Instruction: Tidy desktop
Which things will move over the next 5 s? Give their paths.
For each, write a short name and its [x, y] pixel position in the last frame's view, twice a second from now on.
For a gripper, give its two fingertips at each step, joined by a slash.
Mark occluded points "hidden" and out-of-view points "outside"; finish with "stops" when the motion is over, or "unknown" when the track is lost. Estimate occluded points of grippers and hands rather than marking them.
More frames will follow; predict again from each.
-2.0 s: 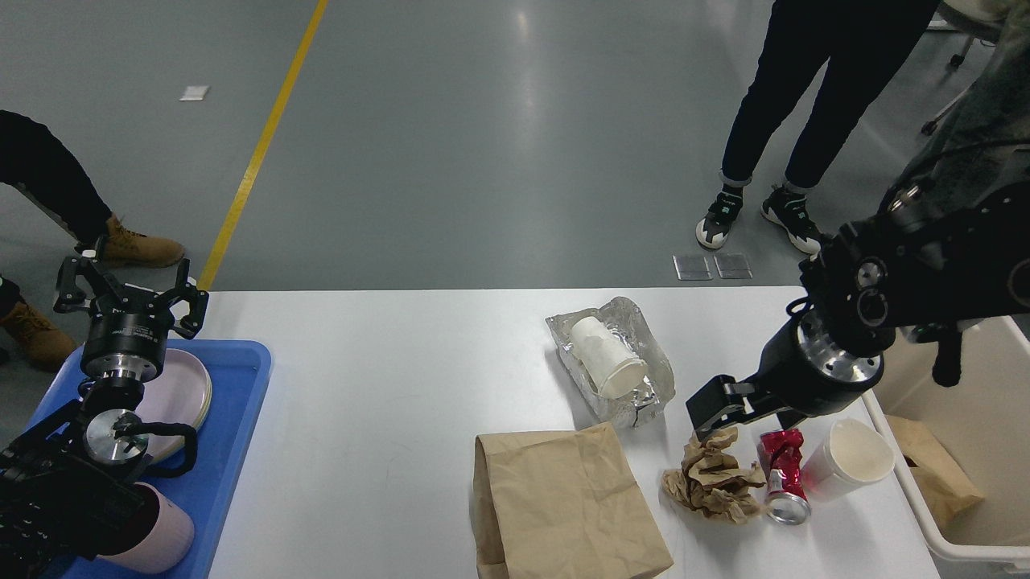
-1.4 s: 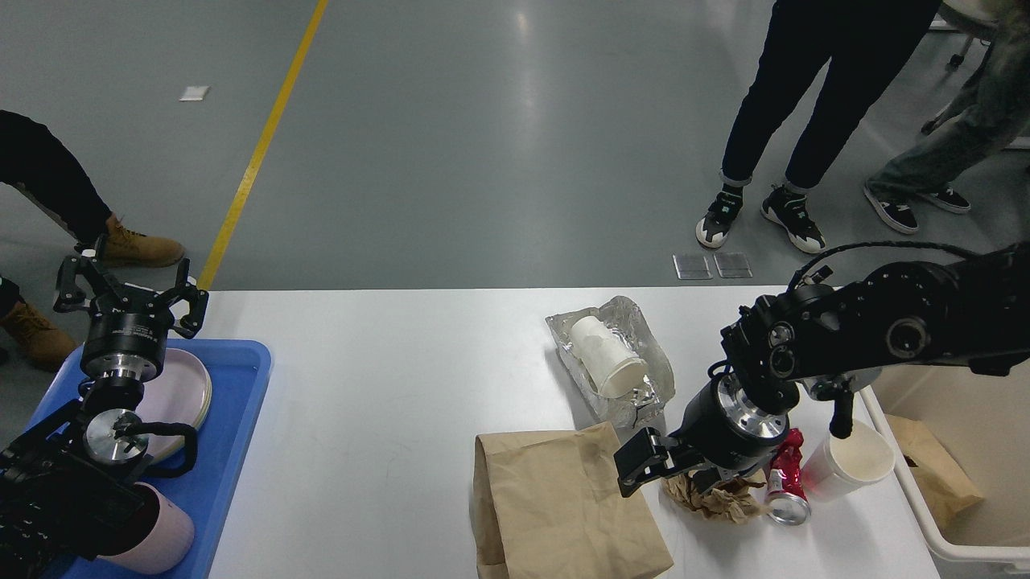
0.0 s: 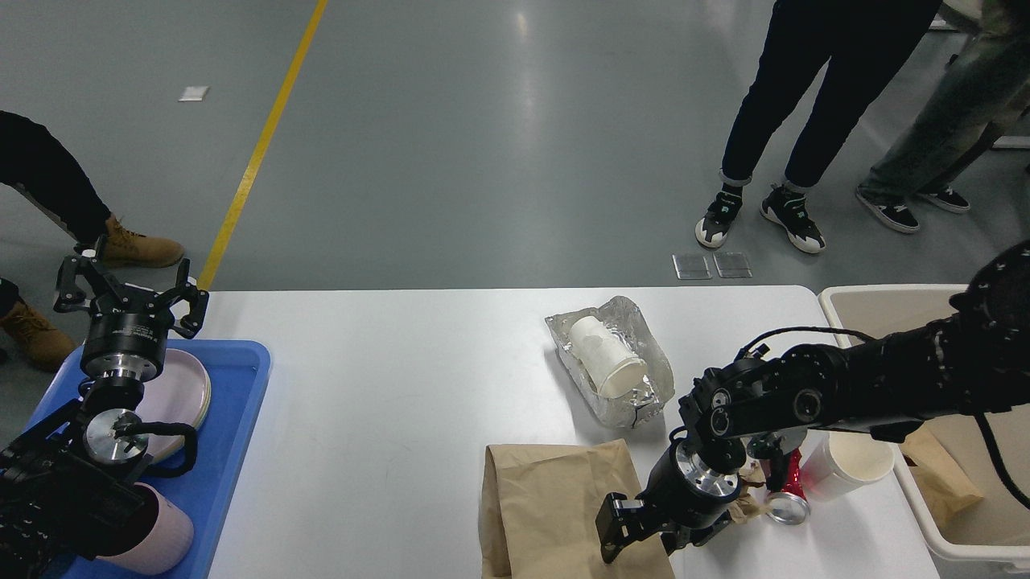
flat brown paper bag: [573, 524] [571, 532] [621, 499] [699, 379] [826, 199] [952, 185] [1018, 351] [989, 467] [964, 479] [950, 470] [954, 467]
robot's right gripper: [626, 554]/[626, 554] [627, 565]/[627, 565] [644, 564]/[644, 564] [750, 382]/[750, 382] [844, 221]/[844, 221] outside outside outside [995, 513]/[995, 513] [946, 478]/[1010, 482] [954, 463]/outside

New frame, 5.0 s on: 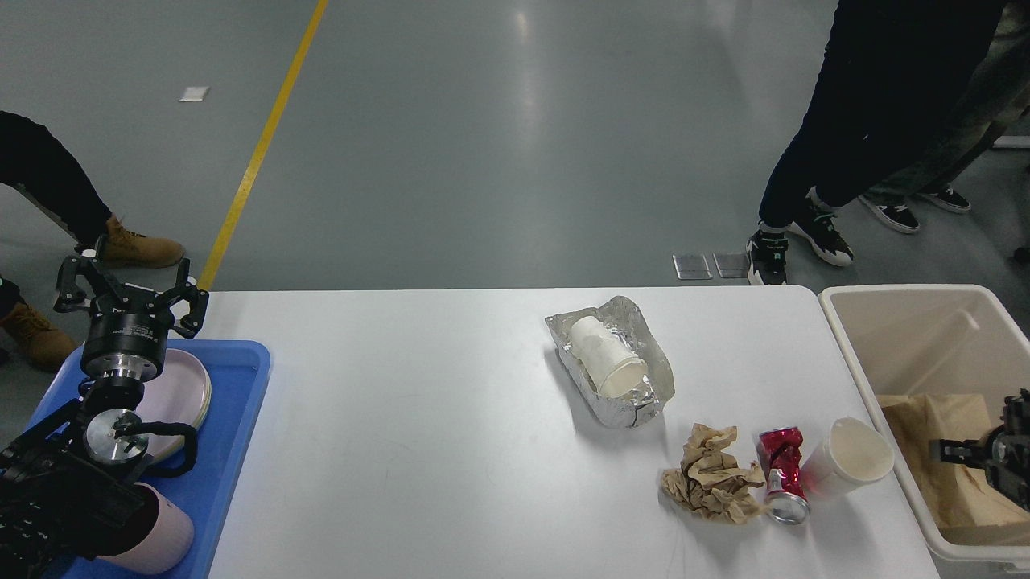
robot's right gripper: [954, 464]/outside outside outside [857, 72]/[966, 47] [794, 47]/[900, 26] [782, 204]/[877, 182] [696, 314]/[768, 298] [688, 347]/[754, 352] [661, 384]/[723, 391] [618, 389]/[679, 393] [622, 387]/[665, 391]

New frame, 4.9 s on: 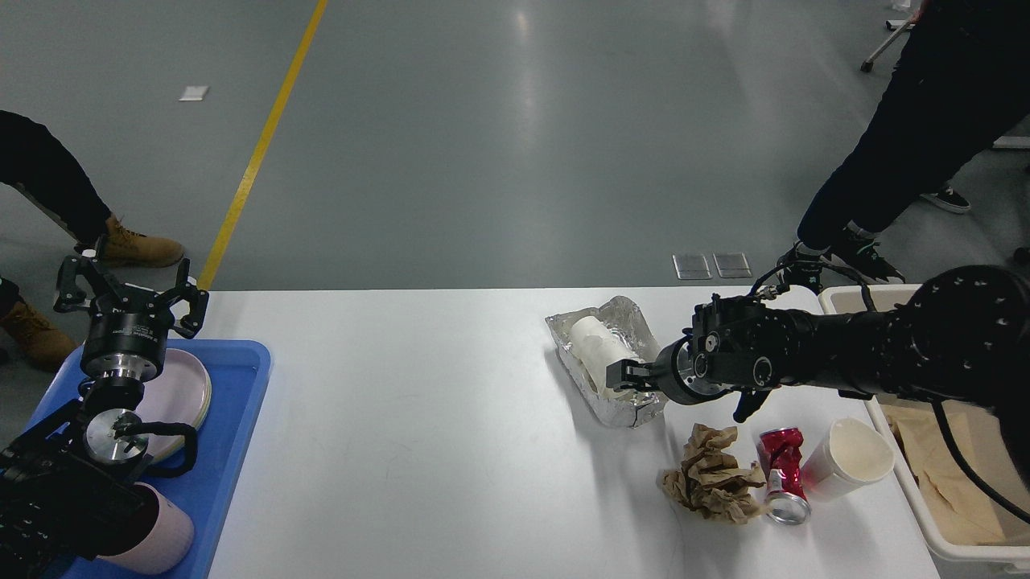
aluminium foil tray: [612, 362] [607, 363] [602, 367] [596, 372] [594, 370] [678, 265] [723, 225] [949, 222] [997, 371] [966, 366] [949, 369]
dented white paper cup: [607, 357] [604, 357] [600, 360] [589, 364] [584, 362] [663, 249] [702, 214] [933, 211] [984, 371] [944, 370] [926, 372]
robot's right gripper: [620, 385]/[669, 389] [626, 399]/[660, 401] [643, 415]/[643, 415] [641, 418]/[641, 418] [668, 394]/[668, 394] [769, 298]/[769, 298] [808, 250]/[808, 250] outside outside outside outside

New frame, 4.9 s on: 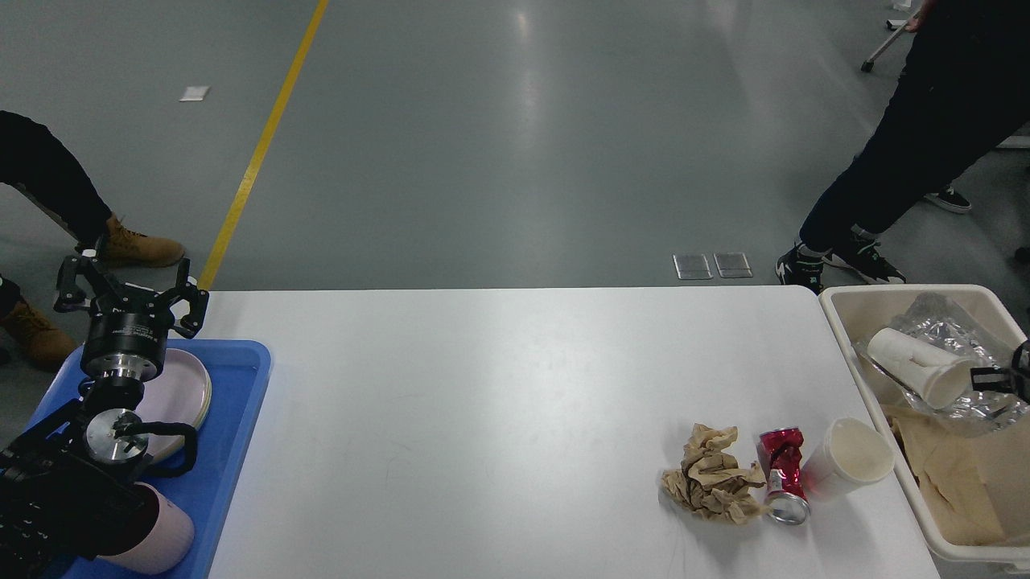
aluminium foil tray: [945, 363] [966, 391] [966, 424] [958, 443] stops
dented white paper cup: [921, 367] [950, 395] [949, 416] hidden hidden hidden hidden hidden hidden hidden hidden
robot's right gripper: outside outside outside [1008, 439]/outside outside [956, 260]/outside [832, 150]/[934, 123] [812, 117]/[915, 92] [890, 335]/[989, 316] [860, 421]/[947, 413] [866, 454]/[947, 454]

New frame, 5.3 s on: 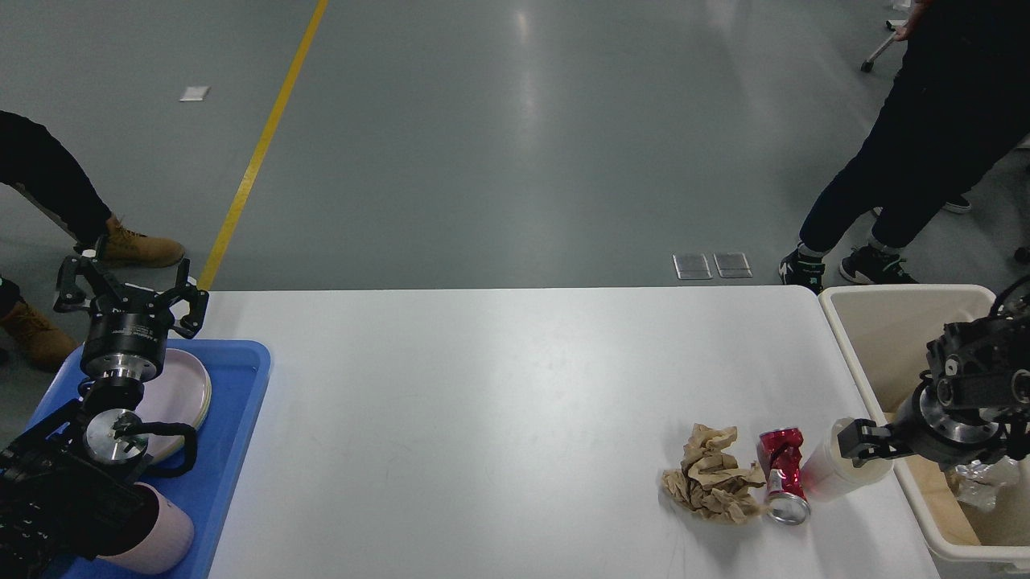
white paper cup: [847, 460] [849, 463] [862, 465] [895, 406] [922, 277] [882, 166] [985, 296] [1003, 475] [966, 499] [958, 504] [965, 511]
robot's right gripper: [860, 459]/[939, 461] [887, 479]/[887, 479] [883, 474]/[883, 474] [919, 434]/[919, 434] [968, 242]/[968, 242] [901, 166]/[901, 166] outside outside [995, 497]/[995, 497] [954, 493]/[1005, 492] [942, 495]/[1009, 495]

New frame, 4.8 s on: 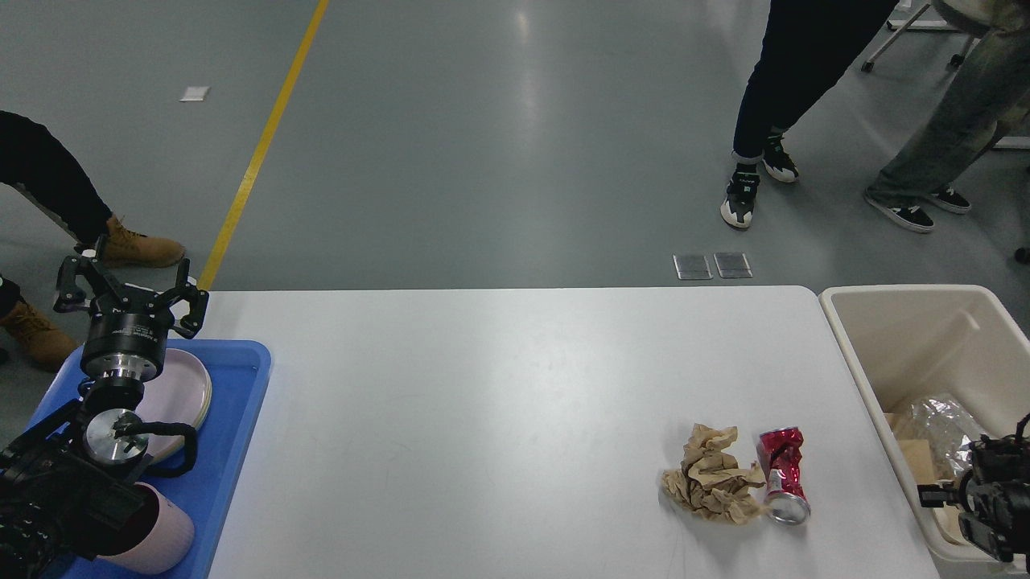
crumpled brown paper: [713, 478] [713, 478] [713, 478] [713, 478] [713, 478] [713, 478] [713, 478] [713, 478] [714, 479] [721, 487] [750, 441]
robot's right gripper: [946, 494]/[1008, 493] [938, 496]/[1011, 497] outside [995, 259]/outside [760, 221]/[849, 200] [800, 278]/[887, 264] [742, 412]/[821, 399] [696, 449]/[764, 445] [695, 484]/[758, 482] [733, 512]/[733, 512] [750, 490]/[750, 490]

